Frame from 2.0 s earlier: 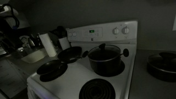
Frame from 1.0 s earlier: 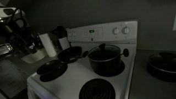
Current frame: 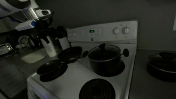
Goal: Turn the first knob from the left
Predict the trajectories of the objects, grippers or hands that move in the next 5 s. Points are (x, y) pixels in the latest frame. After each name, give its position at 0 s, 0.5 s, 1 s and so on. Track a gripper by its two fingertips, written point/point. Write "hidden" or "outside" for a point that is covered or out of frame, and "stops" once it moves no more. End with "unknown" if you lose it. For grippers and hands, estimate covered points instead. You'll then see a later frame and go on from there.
gripper: (57, 43)/(49, 43) (60, 41)/(51, 41) (65, 39)/(57, 40) (63, 35)/(55, 37) (62, 33)/(55, 35) (64, 34)/(57, 35) (64, 33)/(57, 33) (64, 27)/(59, 27) (66, 29)/(64, 29) (67, 32)/(67, 32) (67, 33)/(67, 33)

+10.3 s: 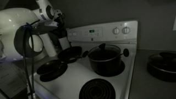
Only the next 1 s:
gripper: (63, 30)/(63, 30) (62, 27)/(62, 27) (63, 27)/(60, 27)

